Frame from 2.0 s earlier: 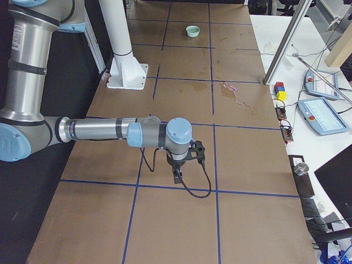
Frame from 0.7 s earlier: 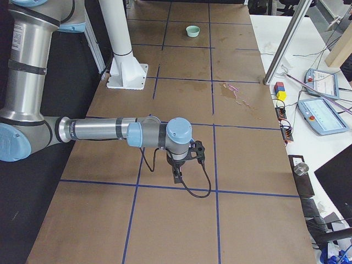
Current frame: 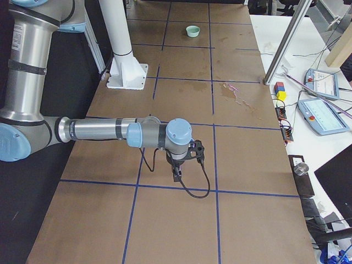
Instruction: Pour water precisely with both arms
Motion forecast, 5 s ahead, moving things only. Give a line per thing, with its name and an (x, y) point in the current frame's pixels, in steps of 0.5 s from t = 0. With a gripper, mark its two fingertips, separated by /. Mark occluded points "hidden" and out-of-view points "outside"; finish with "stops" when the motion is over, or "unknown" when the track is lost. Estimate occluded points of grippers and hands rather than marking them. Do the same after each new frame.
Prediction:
pale green bowl: (193, 31) (193, 31) (193, 31) (193, 31) (193, 31) (193, 31) (193, 34) (193, 44) (192, 54) (191, 63) (190, 71)
robot's left gripper: outside outside/(191, 3) (196, 12)/(195, 17) (196, 21)/(195, 25) (194, 26)/(193, 30) (193, 30)/(193, 31) (197, 32)/(197, 32) (200, 37)/(200, 38) (196, 50)/(196, 50) (191, 63)/(191, 64) (190, 72)/(190, 72)
robot's right gripper: (173, 159)/(176, 178) (174, 157)/(178, 175) (175, 155)/(180, 173) stops

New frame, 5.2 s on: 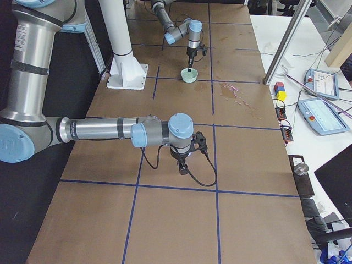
robot's left gripper: (190, 73)/(190, 73) (190, 74)/(190, 74) (190, 72)/(190, 75) (193, 66)/(192, 70) (193, 64)/(192, 68) (192, 62)/(191, 66) (192, 61)/(192, 65) (192, 60)/(191, 64) stops
robot's right gripper: (177, 154)/(182, 171) (177, 153)/(182, 171) (177, 153)/(183, 170) (181, 143)/(187, 160) (180, 130)/(184, 146) (175, 133)/(179, 148) (175, 134)/(178, 149) (174, 137)/(176, 151) (176, 139)/(177, 152) (180, 139)/(180, 153) (182, 138)/(182, 152)

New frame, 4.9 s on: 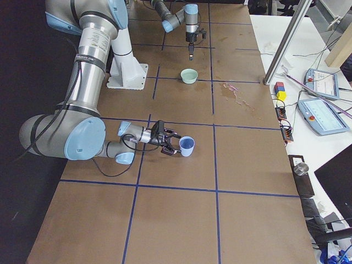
robot's right gripper: (181, 138)/(181, 152) (182, 139)/(182, 152) (183, 141)/(183, 154) (184, 140)/(184, 153) (184, 141)/(184, 154) (184, 141)/(184, 154) (185, 142)/(184, 155) stops

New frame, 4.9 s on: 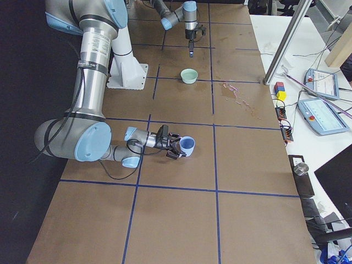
light blue cup: (187, 146) (187, 146) (187, 146) (188, 145) (190, 139) (193, 133) (196, 116) (197, 102) (197, 88) (197, 77) (195, 76)
robot's right gripper: (187, 142)/(187, 155) (188, 143)/(188, 156) (189, 142)/(189, 155) (190, 142)/(190, 155) (191, 142)/(191, 154) (196, 130)/(198, 140) (199, 113)/(202, 121) (203, 93)/(206, 99) (200, 81)/(204, 87) (197, 75)/(201, 80) (193, 76)/(197, 79)

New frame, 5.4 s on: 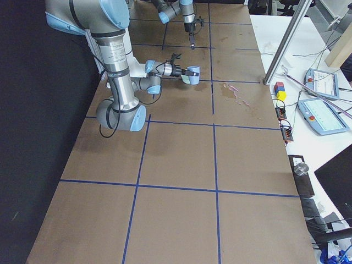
robot's right gripper: (195, 75)/(199, 75) (195, 76)/(199, 75) (195, 77)/(199, 74) (194, 78)/(198, 73) (194, 77)/(198, 71) (194, 75)/(198, 68) stops

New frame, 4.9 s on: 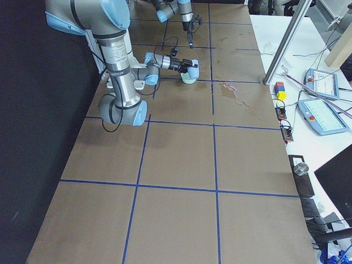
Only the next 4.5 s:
light blue cup: (193, 69) (194, 70) (193, 79) (192, 88) (191, 98) (190, 112) (190, 127) (189, 138) (189, 140) (188, 142)
robot's right gripper: (194, 72)/(198, 67) (195, 70)/(198, 69) (195, 68)/(198, 72) (194, 80)/(196, 88) (195, 95)/(197, 104) (196, 110)/(198, 119) (194, 125)/(196, 135) (192, 136)/(193, 147) (191, 139)/(192, 150) (191, 139)/(192, 150)

